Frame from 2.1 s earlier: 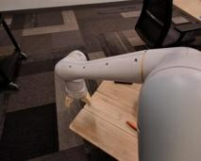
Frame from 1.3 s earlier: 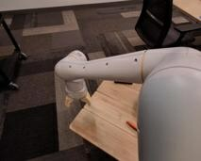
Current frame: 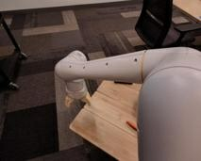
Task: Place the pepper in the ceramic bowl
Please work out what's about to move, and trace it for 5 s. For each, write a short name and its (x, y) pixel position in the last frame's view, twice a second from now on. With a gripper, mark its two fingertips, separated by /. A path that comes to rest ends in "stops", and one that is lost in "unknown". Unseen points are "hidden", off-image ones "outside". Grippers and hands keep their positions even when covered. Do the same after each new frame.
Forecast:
robot's right gripper: (71, 105)/(91, 103) (71, 105)/(91, 103) (71, 105)/(91, 103) (71, 105)/(91, 103) (71, 105)/(91, 103) (71, 108)/(89, 98) (85, 113)/(96, 98) (89, 113)/(98, 97) (94, 116)/(103, 99) (114, 128)/(121, 109) (124, 132)/(130, 113)

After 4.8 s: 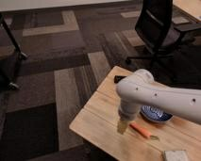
orange pepper: (141, 130) (141, 130) (141, 130) (141, 130) (141, 130) (141, 130) (142, 131) (138, 126) (143, 113) (150, 104) (154, 101)
robot's right gripper: (124, 132)/(130, 113) (123, 131)/(130, 113) (126, 130)/(132, 113) (130, 131)/(134, 114) (134, 133)/(135, 115) (138, 135)/(137, 117) (142, 131)/(141, 125) (139, 124)/(138, 123) (147, 108)/(147, 107) (152, 100)/(152, 98) (157, 101)/(157, 100)

